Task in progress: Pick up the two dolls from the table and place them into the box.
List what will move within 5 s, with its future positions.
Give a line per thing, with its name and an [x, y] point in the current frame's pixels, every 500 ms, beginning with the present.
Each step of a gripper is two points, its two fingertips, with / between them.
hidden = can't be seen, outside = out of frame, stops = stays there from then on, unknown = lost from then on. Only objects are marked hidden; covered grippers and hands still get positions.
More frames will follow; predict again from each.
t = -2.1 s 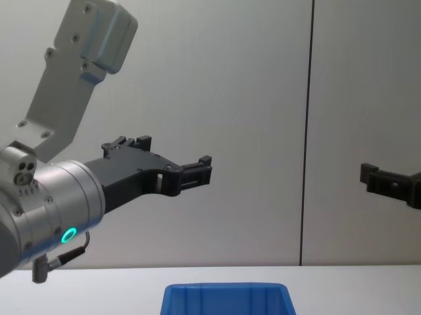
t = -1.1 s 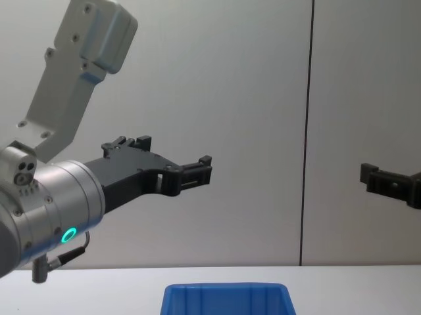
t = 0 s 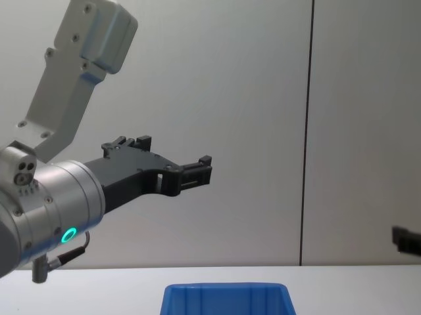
pink toy pig: hidden hidden hidden hidden hidden [404, 306] [380, 278] hidden hidden hidden hidden
robot's right gripper: [398, 235]/outside [417, 292]/outside outside outside outside outside [354, 285]/[374, 280] [292, 265]/[311, 259] [203, 278]/[241, 259] [191, 293]/[240, 266] [242, 303]/[292, 280]

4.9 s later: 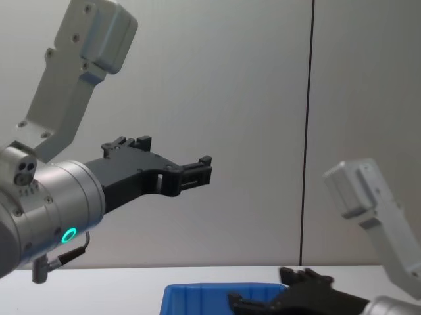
brown toy animal: hidden hidden hidden hidden hidden hidden [330, 293] [293, 262] hidden hidden hidden
robot's right gripper: [230, 301]/[279, 277] [295, 314]/[347, 295] outside outside outside outside [333, 303]/[351, 299] [275, 271]/[293, 266] [236, 281]/[275, 266] [265, 286]/[316, 270] [305, 286]/[358, 273]

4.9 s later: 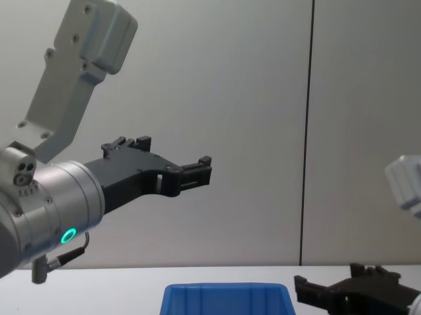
robot's left gripper: [145, 143]/[200, 163] [123, 162]/[178, 181] [96, 206]/[152, 220] [92, 251]/[146, 264] [90, 292]/[141, 307] outside outside outside outside outside outside
robot's right gripper: [300, 286]/[353, 273] [315, 286]/[369, 274] [319, 286]/[374, 274] stops

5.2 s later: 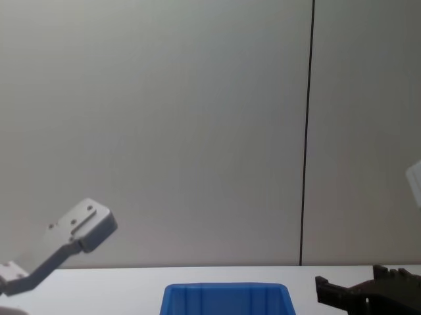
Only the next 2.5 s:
robot's left gripper: outside [120, 281]/[128, 287] [166, 230]/[172, 234] [204, 219]/[222, 232] [192, 211]/[228, 235] [158, 196]/[199, 223]

